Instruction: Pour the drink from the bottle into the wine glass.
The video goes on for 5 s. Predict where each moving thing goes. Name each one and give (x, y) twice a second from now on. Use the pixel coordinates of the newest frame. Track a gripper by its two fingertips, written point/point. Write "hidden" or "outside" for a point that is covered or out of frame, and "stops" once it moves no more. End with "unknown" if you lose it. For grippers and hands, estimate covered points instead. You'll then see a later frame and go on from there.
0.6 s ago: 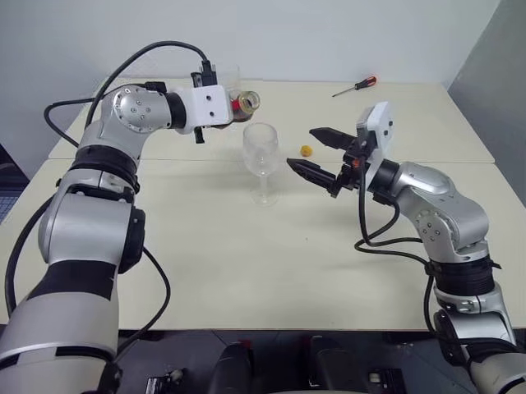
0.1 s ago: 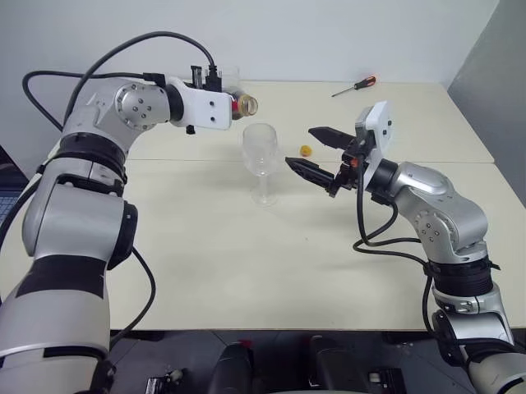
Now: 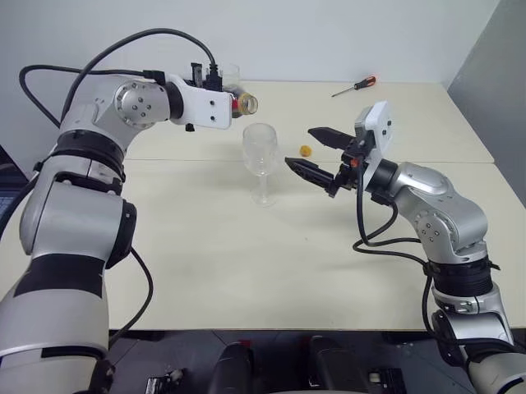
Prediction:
clear drink bottle with red label: (218, 96) (217, 95) (216, 93) (215, 88) (215, 86) (214, 85) (213, 84) (212, 81) (214, 85) (218, 91) (221, 97)
left gripper: (216, 80)/(215, 112) (217, 77)/(213, 109) (217, 75)/(212, 107) (216, 70)/(209, 102) (215, 68)/(208, 100) (215, 67)/(207, 99) (214, 66)/(206, 98) (213, 63)/(205, 95) (214, 67)/(208, 99) (216, 73)/(213, 105) (219, 80)/(217, 112)

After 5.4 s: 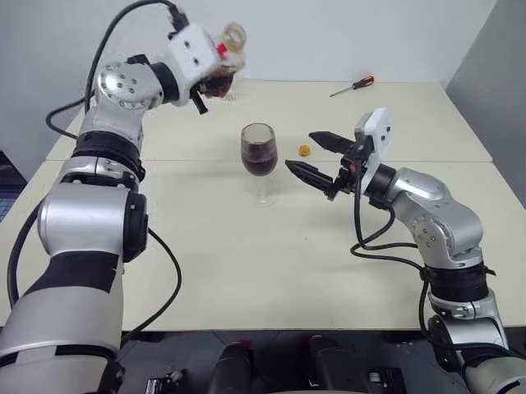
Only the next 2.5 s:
clear drink bottle with red label: (221, 66) (163, 89) (149, 154) (157, 173) stops
left gripper: (205, 59)/(225, 80) (148, 87)/(177, 89) (134, 156)/(161, 149) (139, 171)/(173, 166) (135, 174)/(181, 171) (134, 180)/(181, 176)
right gripper: (309, 135)/(285, 162) (306, 188)/(289, 223) (304, 199)/(288, 238) (303, 188)/(285, 222) (303, 186)/(285, 219) (303, 185)/(284, 217)

